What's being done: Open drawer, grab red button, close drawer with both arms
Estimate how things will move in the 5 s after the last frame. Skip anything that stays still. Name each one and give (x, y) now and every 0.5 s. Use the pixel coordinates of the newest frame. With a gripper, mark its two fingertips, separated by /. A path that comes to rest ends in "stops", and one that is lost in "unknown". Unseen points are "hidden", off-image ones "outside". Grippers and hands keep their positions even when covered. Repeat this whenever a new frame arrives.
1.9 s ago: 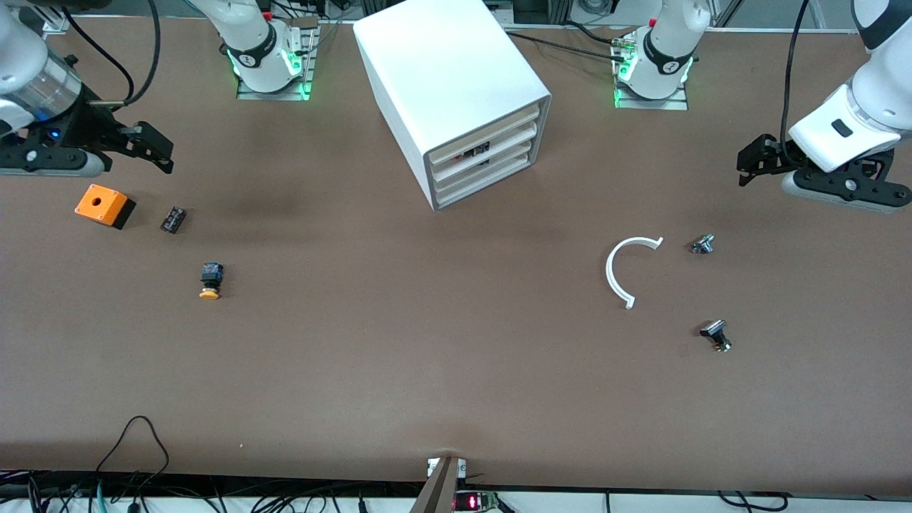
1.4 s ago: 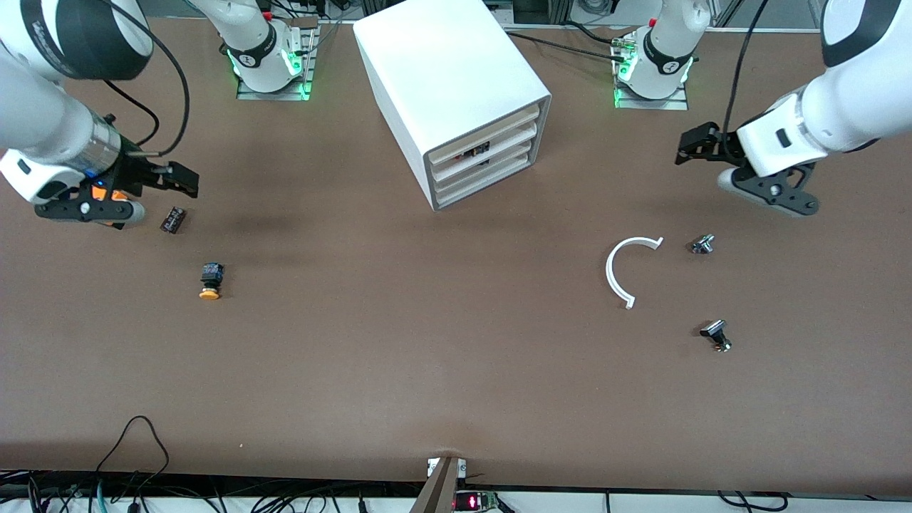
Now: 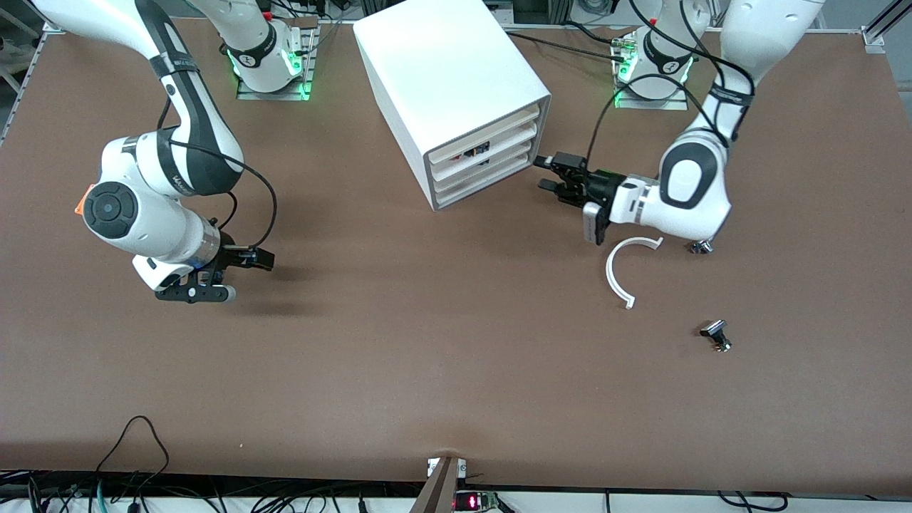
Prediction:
white drawer: (466, 124) (466, 124) (466, 124) (467, 126) (480, 145) (494, 165) (502, 177) stops
red button: (473, 151) (473, 151) (473, 151) (474, 153) (488, 173) (501, 193) (509, 205) stops
robot's left gripper: (532, 160)/(536, 181) (518, 147)/(520, 159) (511, 140)/(513, 152) (503, 138)/(504, 142) (510, 147)/(510, 151) (539, 188)/(540, 192) (550, 200)/(553, 214) (602, 205)/(618, 229) (639, 206)/(673, 225) (669, 212)/(719, 228) (683, 220)/(734, 231)
robot's right gripper: (226, 265)/(268, 267) (254, 260)/(294, 266) (269, 258)/(308, 268) (286, 260)/(323, 275) (311, 254)/(347, 274) (347, 244)/(380, 270) (397, 235)/(427, 266) (446, 218)/(472, 252) (488, 198)/(509, 231) (500, 195)/(518, 226) (510, 201)/(518, 215)

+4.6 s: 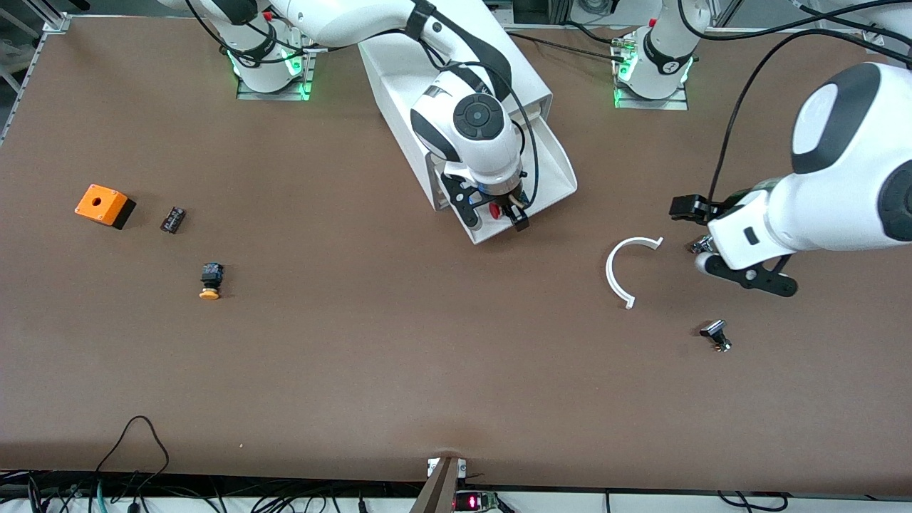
white drawer: (502, 177) (502, 177) (502, 177) (502, 177) (502, 177) (501, 175) (496, 170) (486, 155) (472, 134) (467, 125) (466, 124)
red button: (509, 205) (504, 207) (481, 218) (401, 246) (320, 274) (257, 294) stops
robot's left gripper: (676, 214)/(726, 230) (679, 223)/(730, 232) (649, 252)/(697, 246) (588, 264)/(630, 251) (554, 254)/(590, 237) (532, 244)/(567, 228) (515, 227)/(550, 213) (503, 207)/(539, 195) (490, 190)/(526, 179) (480, 177)/(516, 167) (476, 173)/(512, 163)
robot's right gripper: (503, 197)/(518, 224) (509, 201)/(517, 215) (482, 212)/(493, 226) (393, 237)/(411, 243) (287, 275)/(305, 275) (250, 291)/(267, 288) (241, 290)/(257, 287) (245, 289)/(266, 285) (214, 300)/(254, 292) (166, 283)/(212, 276) (129, 242)/(180, 238)

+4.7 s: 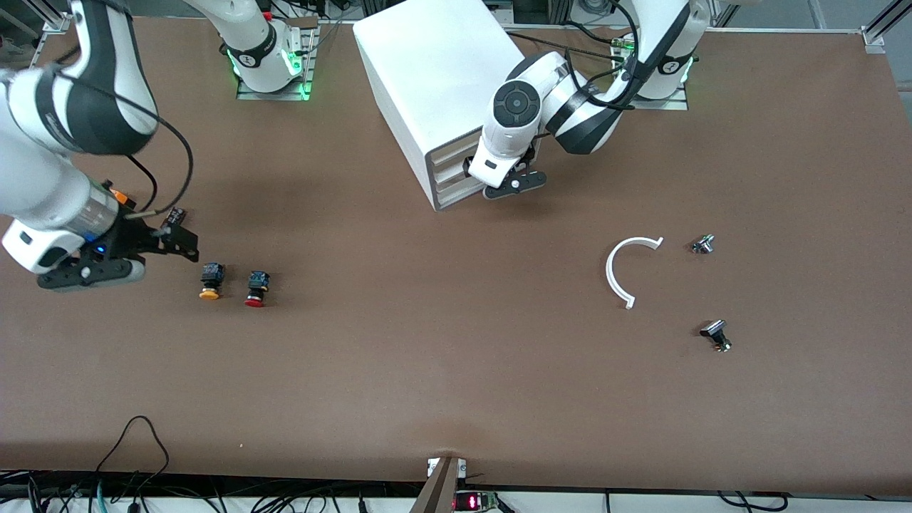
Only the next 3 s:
robot's left gripper: (476, 173)/(513, 163) (476, 173)/(512, 163) (502, 189)/(541, 178) (581, 216)/(628, 211) (679, 219)/(734, 227) (758, 191)/(817, 202) (753, 192)/(812, 199)
robot's right gripper: (144, 264)/(193, 257) (116, 224)/(169, 223) (94, 177)/(150, 179) (89, 170)/(146, 172) stops

